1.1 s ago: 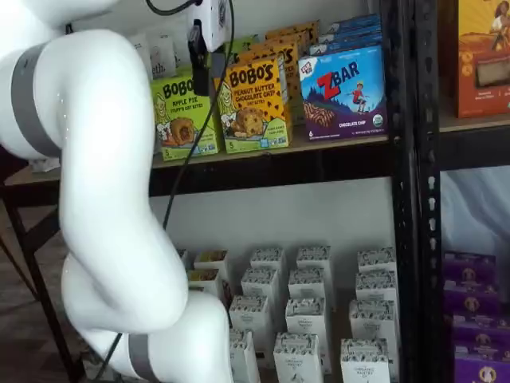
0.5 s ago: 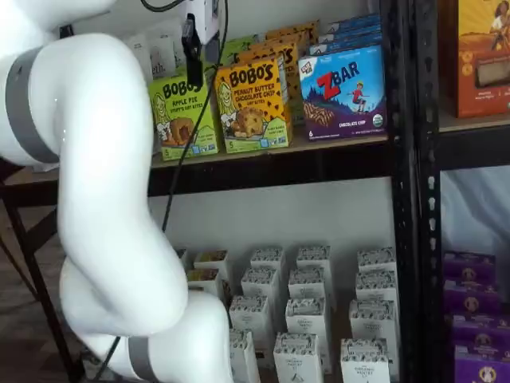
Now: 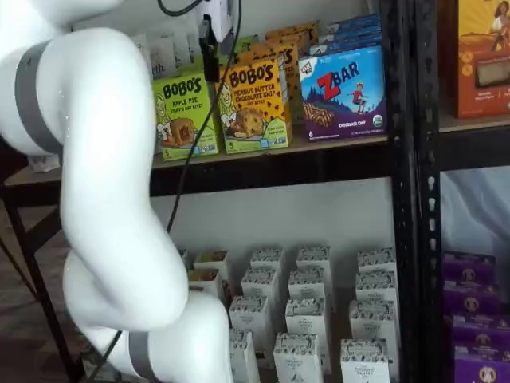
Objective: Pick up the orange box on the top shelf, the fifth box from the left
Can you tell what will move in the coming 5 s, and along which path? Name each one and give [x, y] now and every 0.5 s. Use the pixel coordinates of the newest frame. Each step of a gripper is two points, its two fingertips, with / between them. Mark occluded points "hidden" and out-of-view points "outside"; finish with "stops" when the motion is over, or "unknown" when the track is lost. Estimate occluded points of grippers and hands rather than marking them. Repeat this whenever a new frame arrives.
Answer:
gripper: [213, 77]/[227, 54] [230, 77]/[242, 53] [238, 80]/[249, 56] [240, 89]/[250, 67] [237, 97]/[248, 78] [234, 100]/[244, 82] [236, 98]/[243, 85] [237, 97]/[243, 86] [237, 97]/[243, 85] stops

